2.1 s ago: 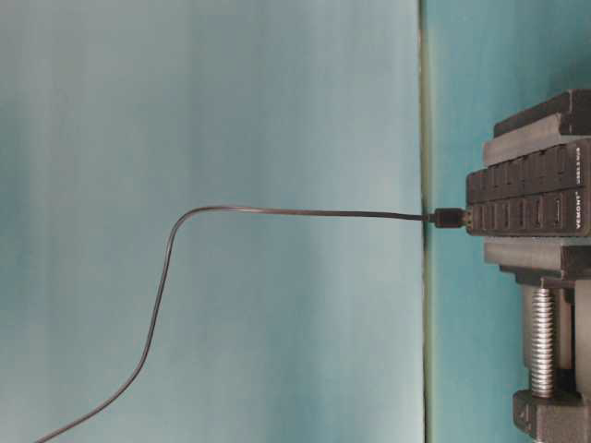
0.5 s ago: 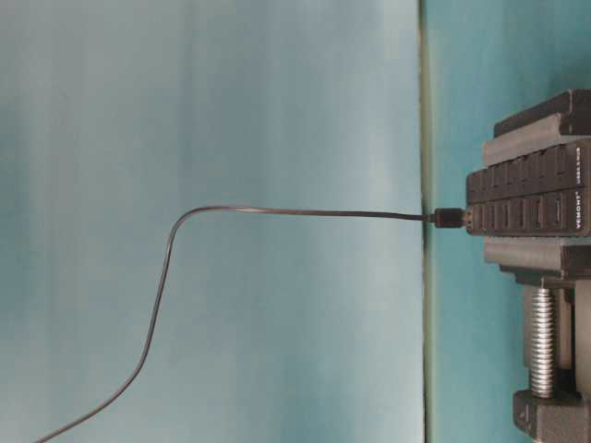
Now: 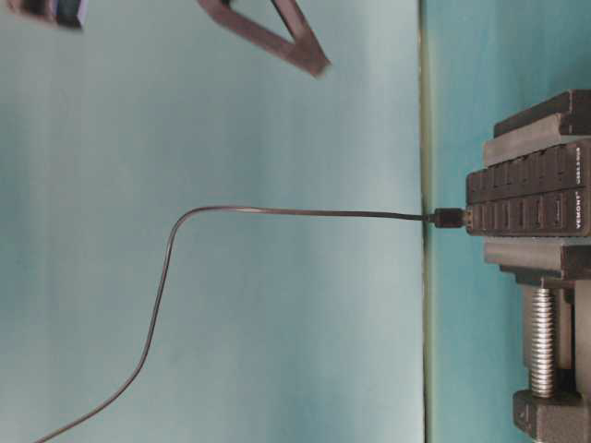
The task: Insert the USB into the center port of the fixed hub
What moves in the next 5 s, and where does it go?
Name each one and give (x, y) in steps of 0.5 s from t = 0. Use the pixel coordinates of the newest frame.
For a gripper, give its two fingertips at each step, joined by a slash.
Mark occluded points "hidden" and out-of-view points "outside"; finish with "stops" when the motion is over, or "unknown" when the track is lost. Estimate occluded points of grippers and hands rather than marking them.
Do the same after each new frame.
black USB plug with cable: (451, 218) (451, 218) (451, 218) (451, 218) (451, 218) (451, 218) (449, 218) (422, 218) (389, 217) (394, 218) (411, 219)
black robot gripper: (323, 70)/(321, 72) (374, 140)/(372, 141) (396, 185)/(396, 184) (423, 203)/(429, 203) (448, 220)/(458, 220) (456, 227)/(456, 223) (449, 226)/(449, 223) (421, 227)/(421, 223) (387, 227)/(387, 223) (390, 228)/(390, 225) (407, 230)/(406, 225)

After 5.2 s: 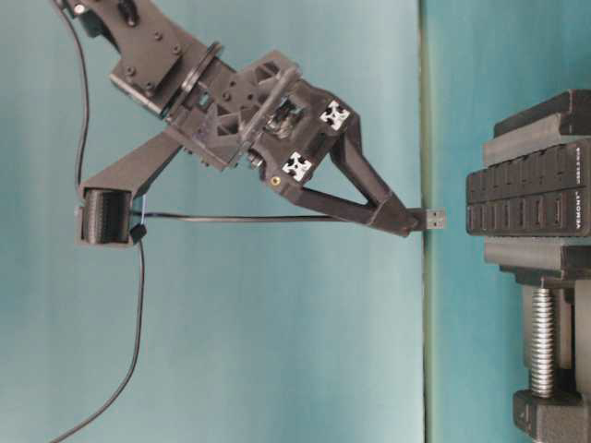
black USB plug with cable: (416, 219) (436, 222) (461, 218) (468, 220) (477, 218) (479, 222) (480, 218) (480, 214) (481, 211) (486, 214) (489, 216)
black robot gripper: (412, 230)/(411, 225) (432, 233)/(431, 229) (458, 228)/(457, 224) (465, 231)/(463, 226) (474, 228)/(473, 224) (476, 233)/(476, 228) (478, 227)/(478, 223) (480, 222)/(480, 218) (483, 219)/(482, 215) (492, 224)/(490, 220) (498, 226)/(496, 221)

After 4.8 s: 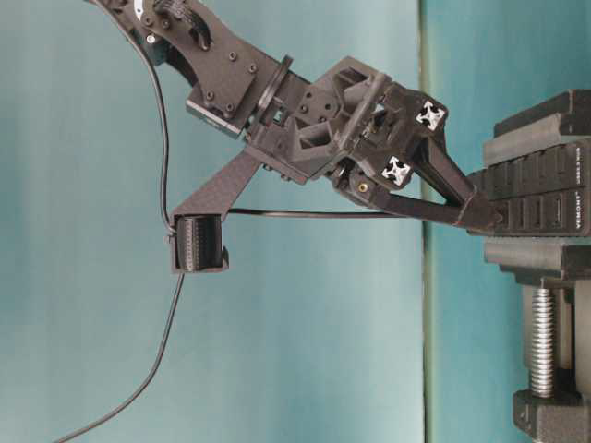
black robot gripper: (498, 226)/(496, 221) (499, 226)/(497, 221) (511, 225)/(495, 219) (514, 222)/(492, 218) (491, 217)/(476, 214) (450, 199)/(435, 196) (408, 169)/(384, 170) (381, 128)/(359, 135) (359, 106)/(340, 117) (360, 99)/(341, 111) (361, 93)/(343, 106)

